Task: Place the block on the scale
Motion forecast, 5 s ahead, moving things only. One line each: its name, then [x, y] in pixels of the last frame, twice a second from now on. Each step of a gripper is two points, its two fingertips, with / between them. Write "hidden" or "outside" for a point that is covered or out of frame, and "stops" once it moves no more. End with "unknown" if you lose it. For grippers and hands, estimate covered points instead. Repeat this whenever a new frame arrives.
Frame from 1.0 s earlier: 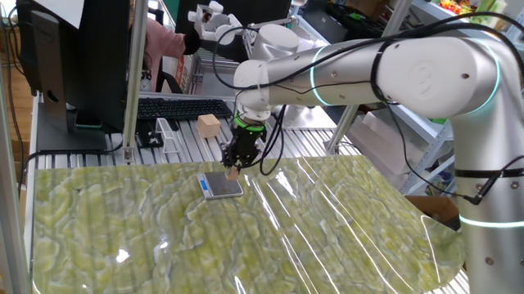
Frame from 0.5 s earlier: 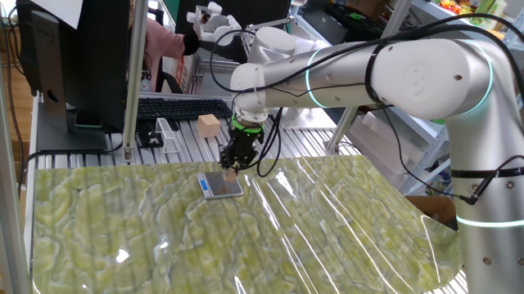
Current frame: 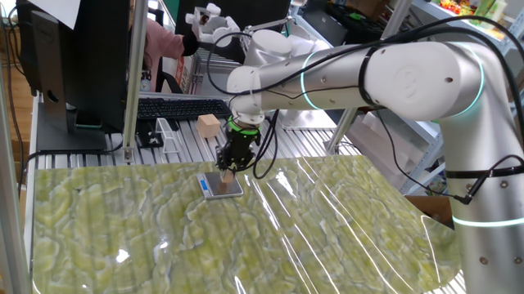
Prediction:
gripper: [223, 178]/[231, 178] [222, 180]/[230, 180] [221, 180]/[229, 180] [221, 180]/[229, 180] [220, 180]/[230, 180] [221, 179]/[232, 179] [226, 176]/[237, 176] [235, 173]/[247, 173] [247, 173]/[253, 172] [259, 180]/[260, 180] [261, 183]/[261, 183]

